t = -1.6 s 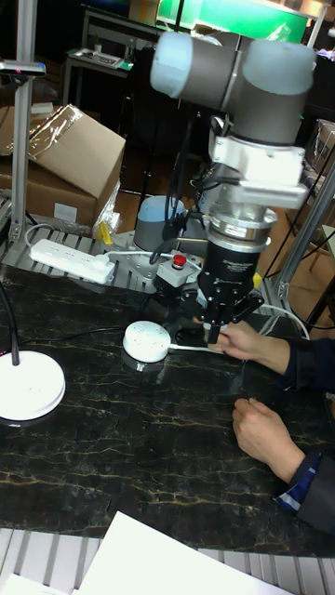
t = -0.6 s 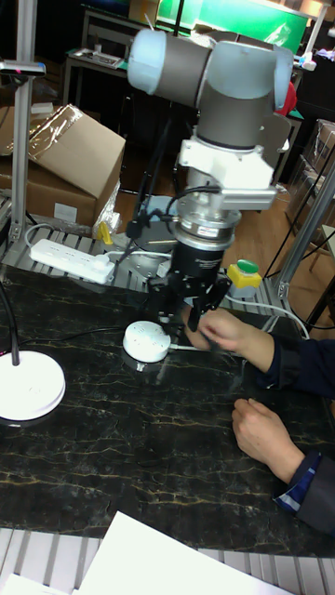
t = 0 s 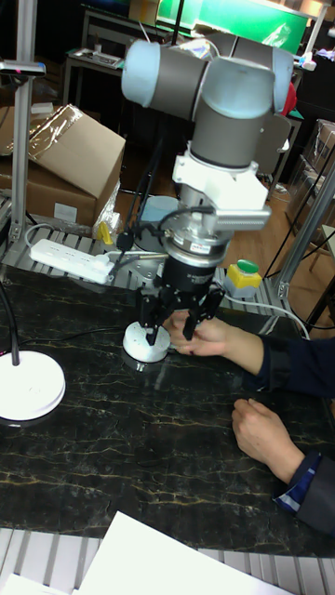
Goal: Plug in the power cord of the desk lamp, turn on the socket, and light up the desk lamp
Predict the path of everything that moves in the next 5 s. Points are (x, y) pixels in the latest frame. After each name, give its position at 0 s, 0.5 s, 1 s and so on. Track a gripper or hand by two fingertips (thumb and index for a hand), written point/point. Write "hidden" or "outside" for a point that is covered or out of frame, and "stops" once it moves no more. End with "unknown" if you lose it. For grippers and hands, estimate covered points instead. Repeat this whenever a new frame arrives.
black lamp plug: (174, 340) (173, 349) (173, 358) (173, 367) (172, 369) (171, 371) (170, 373) (169, 374) (169, 374) (169, 374) (169, 370)
black two-finger gripper: (151, 343)/(187, 339) (155, 350)/(185, 347) (159, 357)/(184, 356) (162, 363)/(182, 364) (164, 367)/(180, 365) (166, 370)/(178, 365) (167, 373)/(177, 366) (166, 374)/(175, 367) (165, 374)/(173, 368) (167, 373)/(174, 368) (167, 370)/(174, 365)
hand (farther from camera) on the left: (172, 345)/(164, 325) (172, 347)/(163, 327) (173, 349)/(163, 330) (173, 351)/(162, 332) (172, 352)/(157, 334) (171, 352)/(153, 336) (172, 353)/(151, 337) (179, 355)/(164, 337) (184, 357)/(174, 337) (188, 353)/(178, 336) (194, 349)/(185, 335)

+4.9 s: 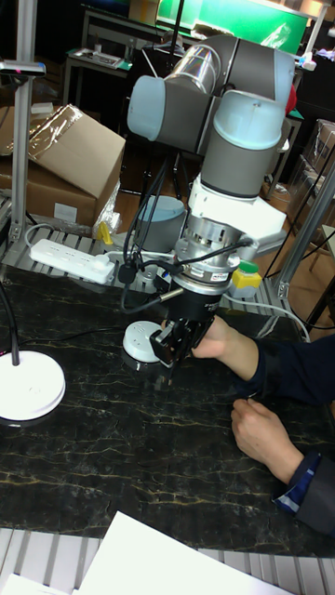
round white power socket: (147, 341) (147, 341) (147, 341) (142, 359) (134, 389) (128, 401) (137, 412) (154, 432) (143, 433) (136, 432) (131, 430)
black lamp plug: (170, 373) (167, 358) (163, 342) (159, 337) (154, 340) (151, 342) (149, 342) (148, 340) (146, 339) (151, 350) (157, 363)
black two-finger gripper: (167, 373)/(174, 368) (164, 357)/(170, 354) (160, 341)/(166, 341) (155, 336)/(162, 337) (150, 338)/(158, 339) (147, 340)/(155, 342) (145, 340)/(153, 342) (143, 338)/(151, 340) (142, 337)/(150, 339) (147, 348)/(154, 349) (153, 361)/(161, 362)
hand (farther from camera) on the left: (192, 350)/(182, 336) (204, 343)/(196, 330) (216, 336)/(210, 325) (219, 350)/(208, 338) (217, 378)/(196, 363) (226, 398)/(209, 389) (223, 391)/(212, 387) (206, 370)/(196, 366) (193, 387)/(186, 384) (200, 399)/(193, 399) (213, 410)/(203, 414)
hand (nearer to camera) on the right: (249, 399)/(239, 404) (248, 399)/(238, 404) (248, 399)/(238, 404) (248, 399)/(238, 404) (248, 399)/(238, 404) (247, 401)/(237, 403) (240, 403)/(231, 407) (229, 406)/(222, 415) (227, 407)/(221, 416) (224, 411)/(215, 419) (220, 416)/(208, 422)

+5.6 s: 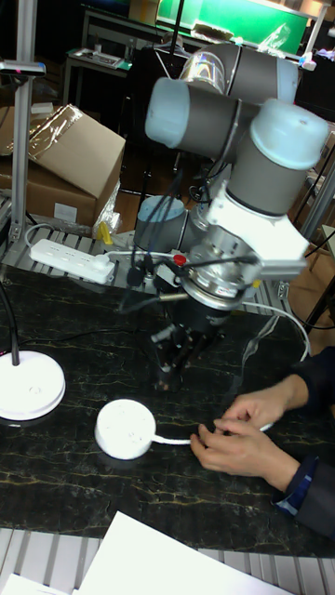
round white power socket: (126, 429) (135, 430) (141, 429) (140, 427) (138, 424) (138, 423) stops
black lamp plug: (164, 379) (170, 385) (175, 390) (175, 389) (175, 389) (172, 382) (168, 374) (164, 381) (161, 398) (160, 404) (161, 400)
black two-finger gripper: (161, 376)/(169, 377) (167, 383)/(175, 383) (172, 388)/(179, 387) (172, 387)/(179, 387) (172, 386)/(179, 387) (169, 380)/(176, 380) (165, 372)/(173, 372) (161, 379)/(169, 380) (158, 397)/(165, 397) (157, 402)/(164, 403) (158, 398)/(165, 399)
hand (farther from camera) on the left: (227, 424)/(216, 431) (260, 430)/(244, 436) (284, 439)/(266, 443) (282, 447)/(266, 452) (281, 455)/(267, 460) (281, 455)/(267, 460) (281, 455)/(267, 460) (255, 441)/(242, 436) (210, 418)/(200, 398) (194, 397)/(187, 376) (198, 372)/(195, 362)
hand (nearer to camera) on the right: (215, 422)/(200, 427) (199, 438)/(190, 446) (191, 452)/(183, 462) (200, 459)/(184, 468) (209, 466)/(185, 473) (209, 466)/(185, 472) (209, 465)/(185, 471) (209, 464)/(185, 470) stops

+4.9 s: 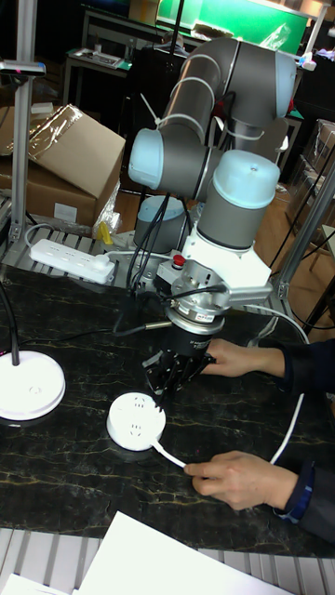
black lamp plug: (161, 400) (163, 399) (165, 396) (167, 395) (165, 398) (163, 401) (162, 403) (162, 405) (162, 406) stops
black two-finger gripper: (158, 398)/(165, 399) (160, 397)/(167, 398) (163, 395)/(170, 397) (164, 394)/(172, 396) (162, 397)/(169, 400) (159, 400)/(167, 403) (158, 403)/(165, 406) (158, 404)/(165, 407) (158, 406)/(165, 409) stops
hand (farther from camera) on the left: (198, 372)/(195, 362) (199, 374)/(196, 364) (200, 377)/(197, 367) (201, 380)/(198, 369) (201, 380)/(197, 370) stops
hand (nearer to camera) on the right: (208, 462)/(184, 468) (211, 458)/(188, 466) (214, 453)/(192, 462) (216, 450)/(196, 460) (216, 450)/(196, 460) (216, 450)/(195, 460) (216, 449)/(195, 459) (216, 448)/(196, 458) (217, 447)/(196, 457) (217, 445)/(197, 455) (217, 444)/(197, 453)

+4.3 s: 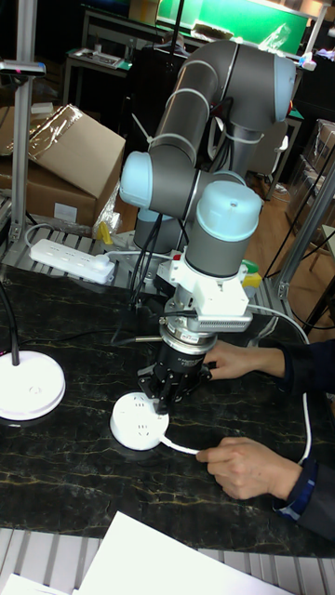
round white power socket: (139, 421) (139, 421) (140, 421) (140, 421) (136, 425) (133, 428) (130, 431) stops
black lamp plug: (162, 407) (162, 408) (162, 409) (162, 409) (159, 411) (153, 415) (149, 419) stops
black two-finger gripper: (158, 407)/(165, 409) (157, 408)/(165, 410) (157, 409)/(165, 411) (157, 409)/(165, 413) (153, 410)/(161, 414) (149, 413)/(157, 416) (146, 413)/(154, 415) (147, 403)/(154, 405) (147, 392)/(154, 394) (143, 397)/(149, 400) (132, 426)/(137, 429)
hand (nearer to camera) on the right: (217, 446)/(197, 456) (217, 444)/(197, 454) (217, 443)/(197, 452) (218, 441)/(197, 449) (218, 441)/(196, 449) (217, 441)/(194, 450) stops

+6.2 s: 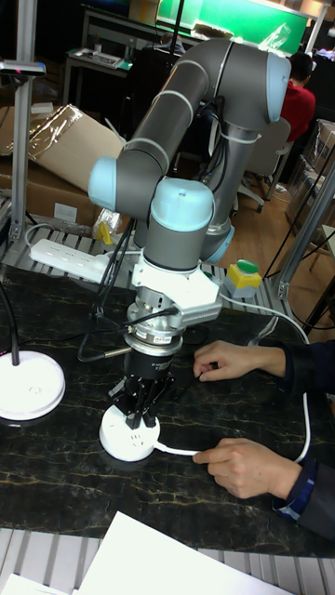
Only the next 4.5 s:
black two-finger gripper: (130, 426)/(136, 428) (131, 427)/(136, 429) (131, 428)/(136, 431) (131, 425)/(137, 427) (132, 419)/(138, 421) (133, 421)/(138, 423) (134, 423)/(139, 425) (134, 422)/(139, 424) (132, 415)/(138, 417) (131, 412)/(137, 414)

